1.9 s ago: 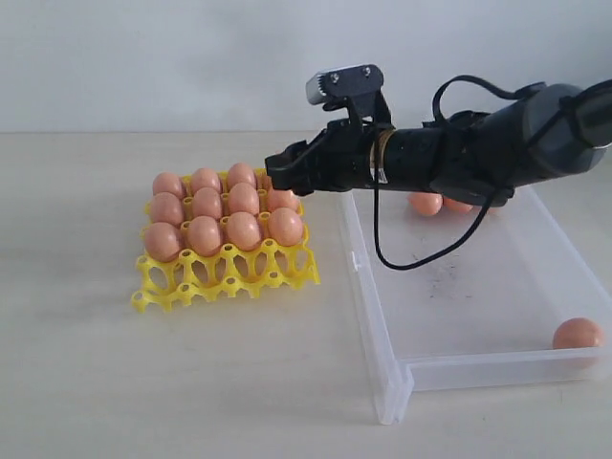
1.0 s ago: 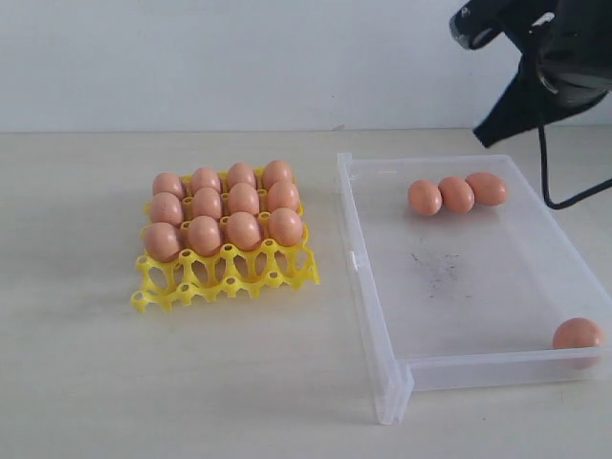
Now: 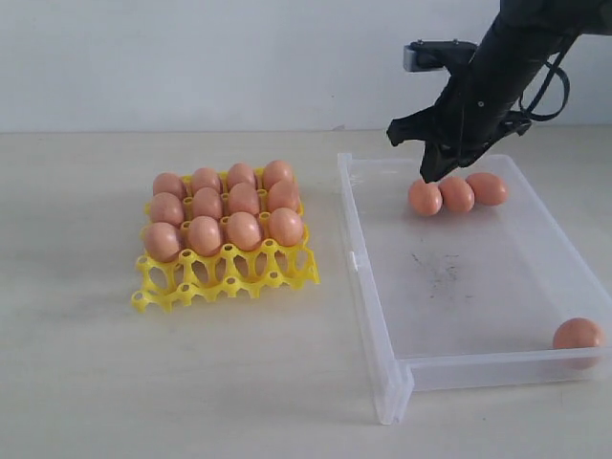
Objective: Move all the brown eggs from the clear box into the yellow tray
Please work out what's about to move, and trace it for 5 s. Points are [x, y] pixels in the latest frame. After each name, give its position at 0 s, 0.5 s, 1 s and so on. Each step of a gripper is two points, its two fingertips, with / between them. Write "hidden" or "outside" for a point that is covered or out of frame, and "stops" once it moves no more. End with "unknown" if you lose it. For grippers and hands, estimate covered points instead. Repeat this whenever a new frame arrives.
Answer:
brown egg: [425, 198] [425, 198] [425, 198] [426, 197] [385, 150] [344, 103] hidden hidden [192, 138] [158, 203] [146, 244]
robot's right gripper: [424, 172]/[424, 172] [402, 166]/[437, 159] [400, 194]/[434, 187] [401, 203]/[428, 195] [384, 164]/[411, 159] [315, 106]/[343, 96] [306, 127]/[338, 102] [280, 39]/[324, 24] [134, 167]/[162, 140] [120, 221]/[143, 198] [117, 259]/[138, 234]

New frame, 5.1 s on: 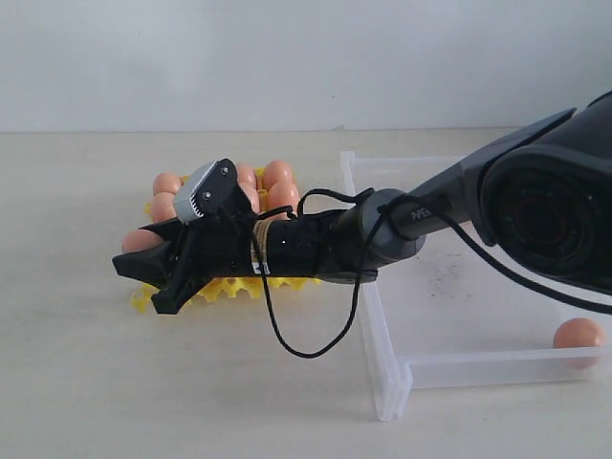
brown egg: [144, 251] [144, 247] [145, 244] [148, 245] [155, 251] [164, 256] [172, 250] [179, 241] stops
yellow egg tray: [226, 239] [226, 239] [227, 239] [229, 238] [233, 237] [235, 234] [242, 228] [248, 224] stops
robot's right gripper: [117, 264]/[138, 238] [119, 261]/[142, 237] [120, 258]/[144, 235] [123, 260]/[147, 238] [134, 270]/[157, 247] [131, 273]/[160, 245] [129, 269]/[167, 236] [149, 214]/[193, 185] [232, 127]/[233, 126] [428, 126]/[428, 126] [464, 143]/[464, 143]

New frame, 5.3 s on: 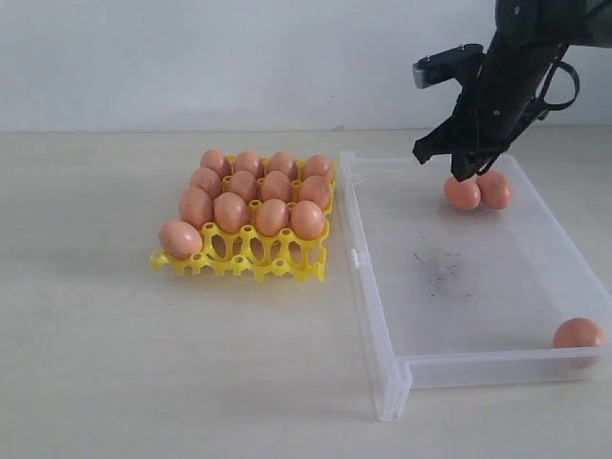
brown egg: [462, 192] [462, 192] [462, 193] [464, 195] [465, 196] [445, 178] [430, 149] [457, 90] [485, 31] [399, 59] hidden
robot's right gripper: [457, 171]/[458, 171] [436, 182]/[471, 167] [429, 199]/[461, 185] [440, 213]/[462, 189] [445, 214]/[460, 190] [392, 202]/[416, 192] [402, 136]/[432, 134] [384, 93]/[413, 85] [451, 25]/[489, 8] [350, 64]/[376, 53] outside

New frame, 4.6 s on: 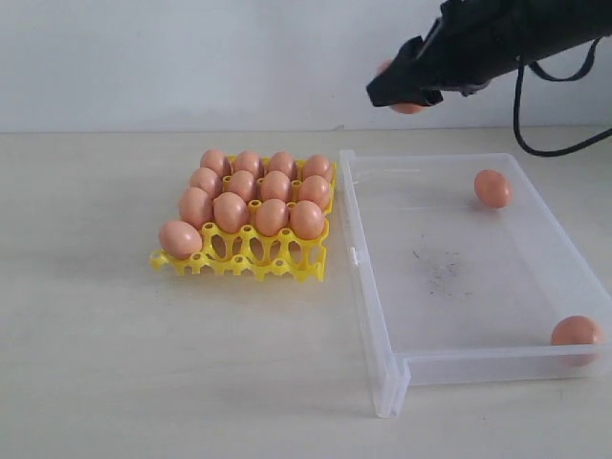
brown egg: [181, 239] [181, 239] [181, 239] [181, 239] [181, 239] [182, 237] [184, 234] [186, 233] stops
brown egg: [402, 87] hidden [288, 83] [239, 166] [212, 213] [208, 218] [211, 214] [217, 220] [223, 229] [228, 232] [229, 232]
robot's right gripper: [377, 92]/[406, 76] [367, 3]/outside [249, 96]/[281, 71] [195, 186]/[212, 166] [187, 231]/[203, 210] [189, 229]/[208, 209] [191, 224]/[211, 207] [199, 230]/[220, 213] [199, 230]/[221, 214] [197, 225]/[224, 208] [205, 170]/[238, 156]

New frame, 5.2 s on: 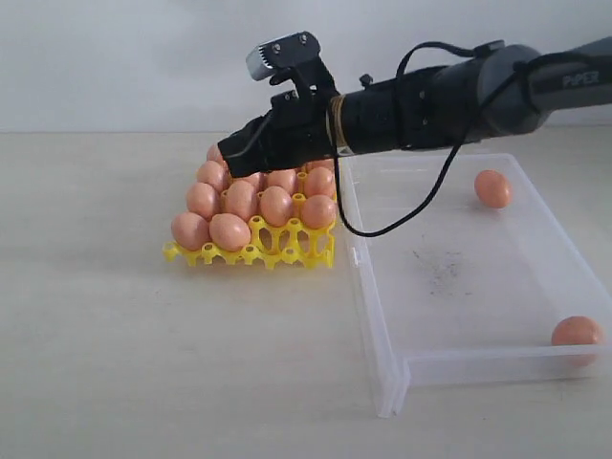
brown egg: [493, 189] [493, 189] [493, 189] [492, 190] [485, 194] [468, 193] [442, 191] hidden hidden [271, 204] [255, 211]
robot's right gripper: [221, 145]/[229, 140] [425, 18]/[425, 18] [526, 155]/[526, 155] [467, 185]/[501, 169] [466, 204]/[498, 187] [469, 203]/[496, 188] [438, 138]/[471, 137] [396, 21]/[435, 19] [274, 97]/[302, 74] [257, 216]/[275, 195] [243, 219]/[263, 202]

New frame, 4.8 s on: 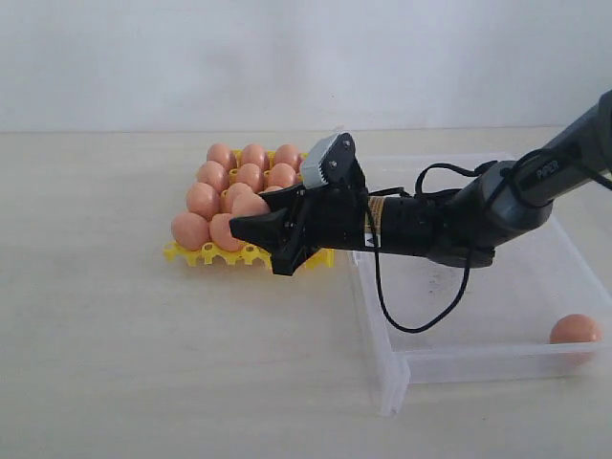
brown egg: [190, 230] [192, 230] [194, 230] [201, 230] stops
brown egg: [229, 232] [231, 232] [233, 231] [240, 229] stops
brown egg: [252, 212] [258, 208] hidden [287, 226] stops
brown egg: [577, 339] [577, 339] [577, 339] [577, 339] [577, 339] [577, 339] [577, 339] [577, 339] [574, 336] [572, 333] [567, 328]
yellow egg tray: [256, 213] [257, 213] [259, 212] [264, 208] stops
robot's right gripper: [233, 225]/[250, 205] [245, 218]/[266, 201] [243, 217]/[268, 199] [250, 208]/[278, 192] [278, 121]/[291, 115] [548, 139]/[548, 139] [559, 275]/[559, 275] [601, 314]/[606, 297] [586, 313]/[575, 264] [591, 344]/[567, 297] [585, 339]/[559, 293]

